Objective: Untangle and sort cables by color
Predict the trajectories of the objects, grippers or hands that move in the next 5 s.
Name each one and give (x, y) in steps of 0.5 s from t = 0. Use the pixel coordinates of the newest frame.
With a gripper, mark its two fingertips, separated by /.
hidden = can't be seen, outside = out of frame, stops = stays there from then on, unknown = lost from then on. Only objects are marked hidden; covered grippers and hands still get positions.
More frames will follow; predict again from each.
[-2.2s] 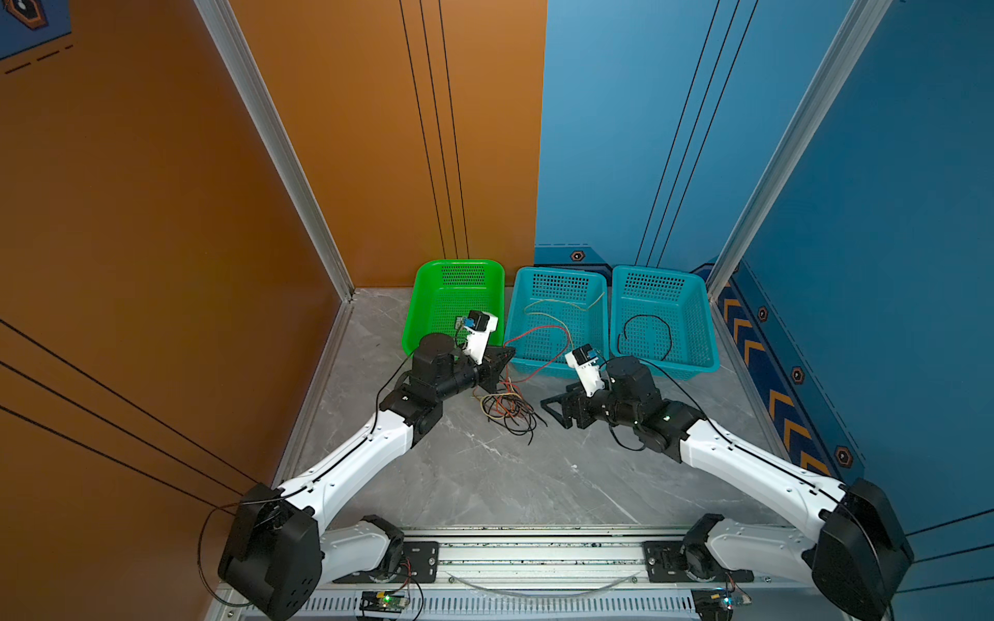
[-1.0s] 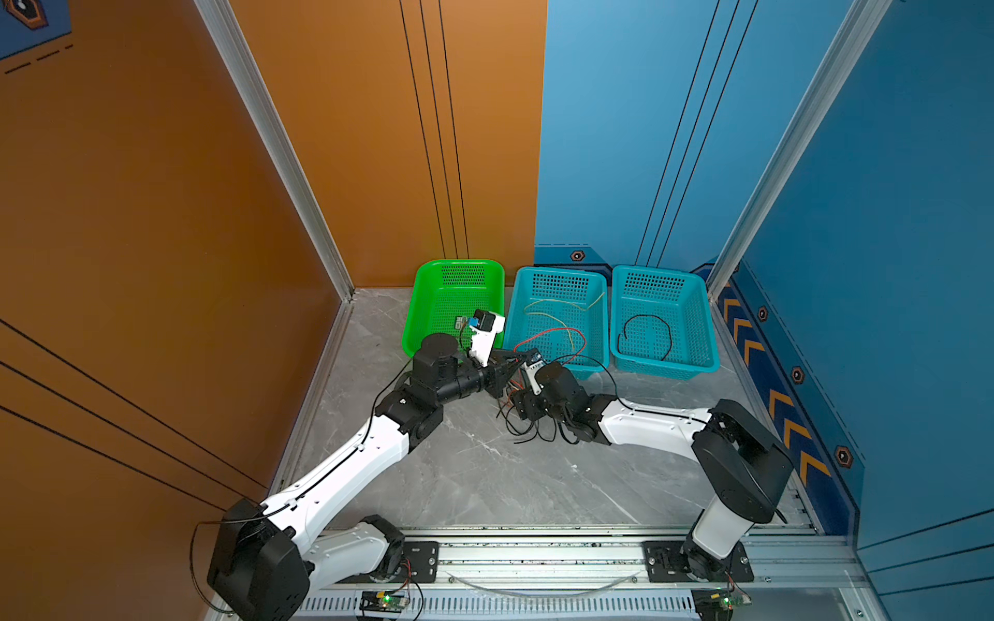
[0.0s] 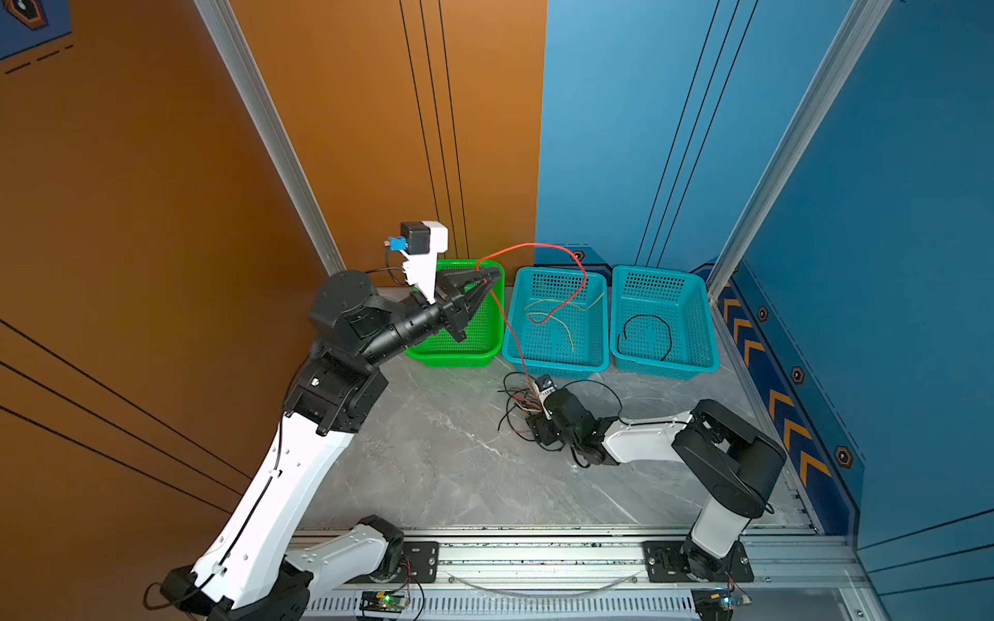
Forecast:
red cable: (533, 297) (479, 234) (436, 206) (440, 190) (460, 263) (467, 310) stops
robot's left gripper: (496, 270)/(497, 271) (450, 177)/(451, 178) (375, 91)/(376, 91) (414, 129)/(415, 129) (436, 209)/(436, 209) (453, 275)/(460, 275) (429, 297)/(446, 296) (460, 302)/(495, 310) (500, 381)/(527, 395) (512, 400)/(528, 406) (524, 400)/(534, 404)
robot's right gripper: (529, 419)/(553, 407) (535, 420)/(559, 409) (540, 418)/(565, 408) (543, 419)/(568, 408) (544, 421)/(568, 410) (546, 421)/(571, 410) (548, 417)/(572, 406) (546, 410)/(573, 397) (575, 393)/(603, 383) (571, 400)/(598, 389) (568, 401)/(594, 391)

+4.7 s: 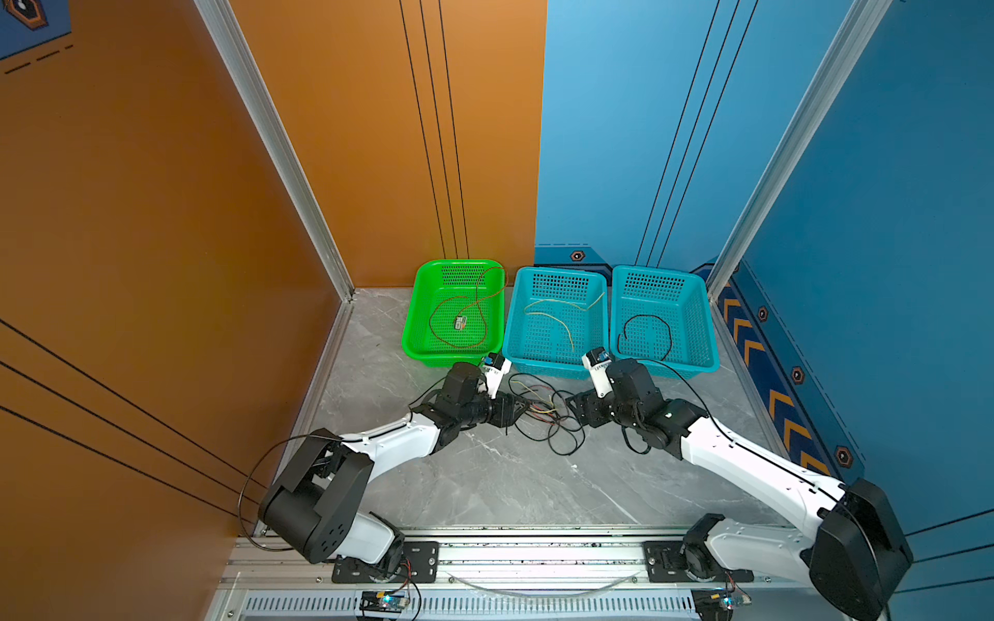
black cable: (536, 407) (536, 407) (537, 407) (537, 404) (532, 401) (519, 387) (497, 365) (473, 348) (437, 361) (446, 367) (487, 344)
robot's left gripper: (515, 400)/(530, 405) (532, 403)/(536, 405) (538, 403)/(538, 403) (541, 394)/(541, 394) (533, 377)/(534, 377) (485, 332)/(486, 333) (437, 288)/(438, 289) (401, 262)/(402, 263) (372, 245)/(374, 247) (415, 234)/(416, 235) (469, 251)/(470, 251)
robot's right gripper: (568, 401)/(595, 391) (568, 402)/(595, 392) (566, 407)/(591, 397) (553, 408)/(578, 399) (547, 411)/(570, 402) (544, 411)/(568, 403) (544, 410)/(568, 402) (544, 410)/(567, 402) (546, 408)/(569, 400) (554, 393)/(578, 383) (525, 376)/(545, 355)

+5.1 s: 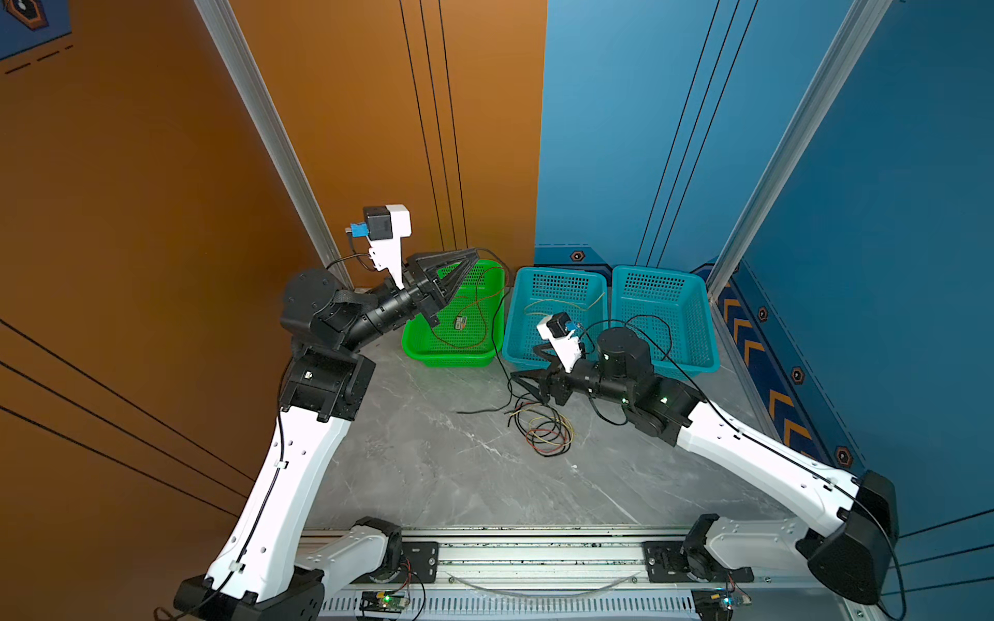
black cable: (495, 340) (502, 366) (516, 351) (613, 302) (646, 310) (645, 327) stops
robot's left gripper: (476, 253)/(477, 254) (491, 262)/(491, 262) (474, 278)/(475, 279) (474, 308)/(484, 314) (477, 328)/(492, 336) (485, 339)/(501, 348) (491, 386)/(509, 395) (501, 418)/(517, 425) (511, 411)/(521, 415) (518, 407)/(526, 410) (523, 409)/(529, 412)
robot's right gripper: (514, 373)/(533, 350) (487, 360)/(501, 344) (524, 321)/(525, 320) (657, 213)/(658, 213) (678, 284)/(679, 284) (674, 321)/(692, 325) (658, 294)/(681, 298) (584, 386)/(604, 379) (562, 415)/(580, 406) (554, 418)/(572, 408) (553, 419)/(570, 410)

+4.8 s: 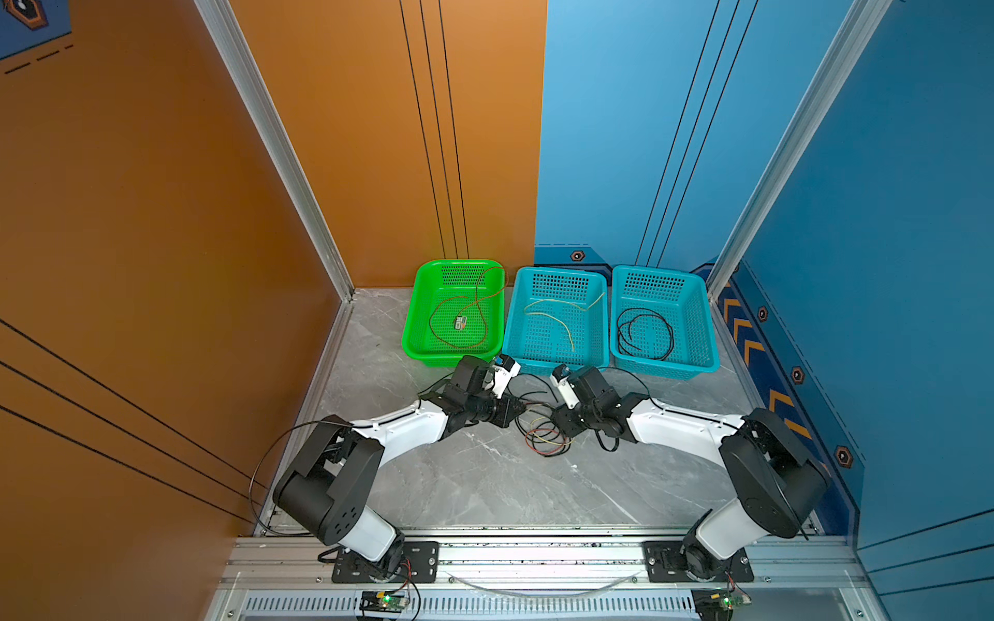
yellow cable: (545, 428) (545, 428) (545, 427) (544, 423) (541, 419) (528, 407) (522, 386) (512, 366) (511, 362) (517, 366) (522, 381)
black cable: (537, 415) (539, 415) (541, 416) (542, 415) (541, 414) (534, 412) (551, 437) (554, 436) (553, 436) (552, 440) (542, 446)
black cable: (539, 425) (540, 425) (542, 425) (542, 425) (541, 425) (528, 424) (523, 435) (519, 434) stops
robot's left gripper: (524, 409)/(526, 409) (525, 411)/(531, 414) (528, 416)/(529, 417) (530, 417)/(530, 418) (537, 410)/(537, 411) (510, 395)/(510, 395) (486, 343)/(486, 343) (454, 308)/(454, 309) (441, 298)/(442, 298) (445, 316)/(446, 316) (456, 329)/(456, 329)
robot's right gripper: (553, 419)/(570, 409) (553, 419)/(570, 410) (553, 419)/(570, 409) (553, 422)/(570, 412) (548, 421)/(565, 412) (536, 415)/(551, 406) (542, 417)/(558, 409) (532, 404)/(547, 396) (526, 400)/(542, 392) (542, 408)/(564, 397) (558, 383)/(583, 371)

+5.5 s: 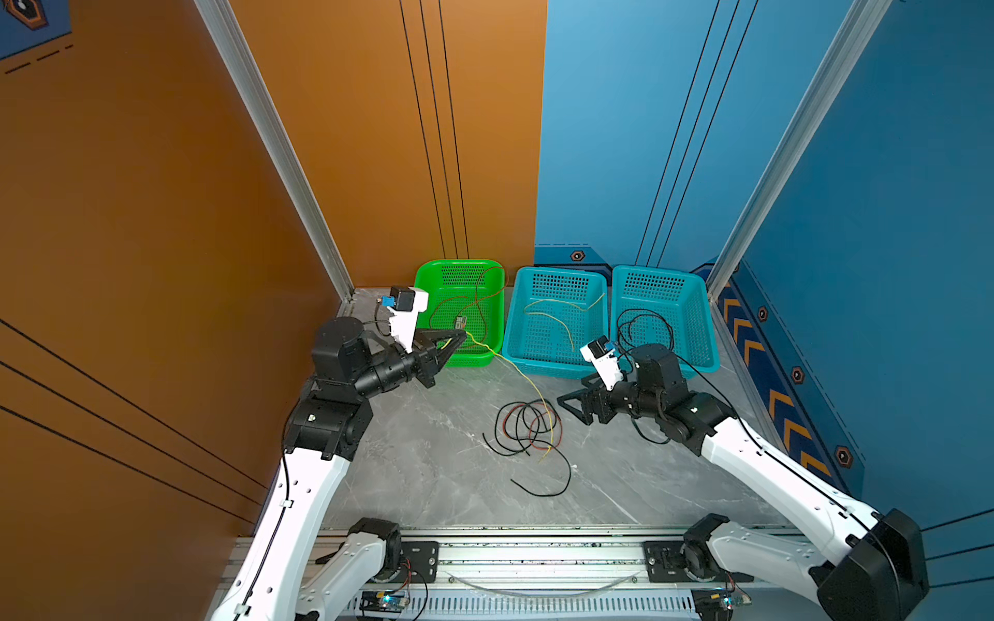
yellow cable: (525, 387) (528, 387) (525, 387) (533, 368) (550, 349) (561, 340) (571, 337) (604, 330) (635, 311) (586, 303) (557, 303)
black cable: (537, 449) (537, 450) (540, 446) (549, 439) (559, 432) (566, 428) (565, 425) (556, 416) (542, 412) (540, 418) (539, 421)
robot's left gripper: (464, 334)/(465, 335) (474, 338)/(475, 339) (474, 340)/(474, 340) (484, 363)/(503, 379) (522, 397)/(541, 416) (536, 400)/(553, 421) (559, 423)/(559, 423) (539, 412)/(539, 413) (522, 408)/(523, 409) (520, 422)/(520, 423) (520, 421)/(521, 422)
robot's right gripper: (560, 399)/(581, 382) (527, 385)/(545, 365) (525, 374)/(526, 373) (548, 361)/(548, 360) (573, 356)/(574, 356) (585, 353)/(586, 352) (591, 354)/(592, 354) (625, 348)/(626, 348) (652, 329)/(653, 329) (590, 274)/(591, 274) (562, 311)/(563, 311)

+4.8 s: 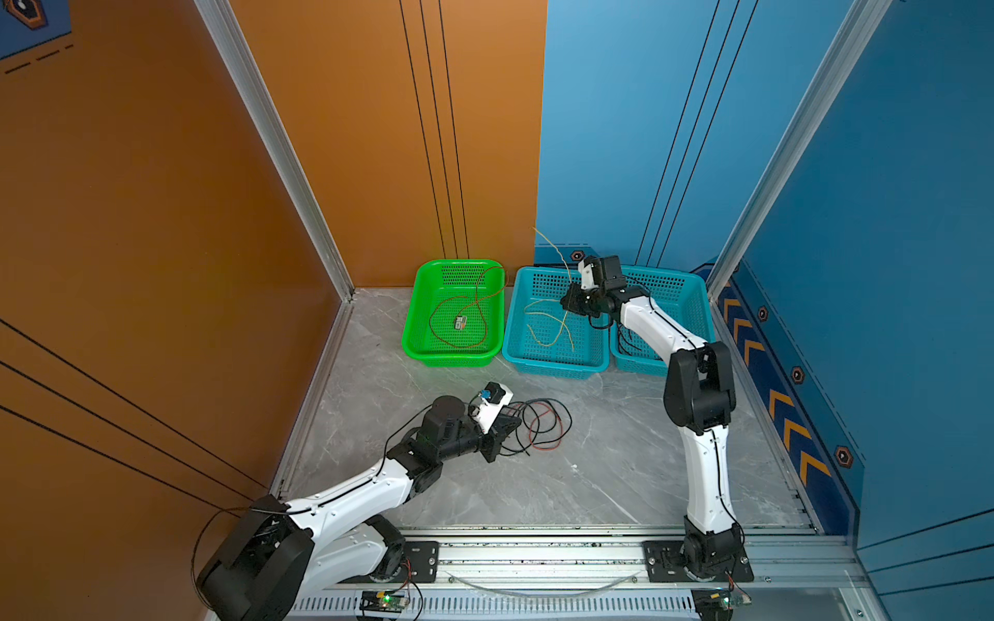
black cable: (539, 421) (539, 421) (539, 421) (541, 421) (544, 420) (548, 412) (597, 356) (649, 307) (655, 312) (648, 328) (648, 329)
robot's left gripper: (520, 422)/(521, 422) (520, 424)/(521, 424) (519, 425)/(520, 425) (520, 420)/(521, 421) (525, 420)/(526, 421) (522, 419)/(526, 424) (508, 403)/(534, 431) (505, 402)/(532, 429) (500, 402)/(528, 428) (496, 403)/(525, 428) (494, 408)/(523, 432)
robot's right gripper: (563, 300)/(564, 300) (566, 318)/(578, 321) (571, 295)/(589, 295) (578, 389)/(596, 377) (562, 417)/(576, 403) (566, 402)/(567, 401) (616, 334)/(617, 334) (689, 281)/(690, 281) (680, 288)/(681, 288) (667, 324)/(687, 327) (662, 300)/(688, 301)

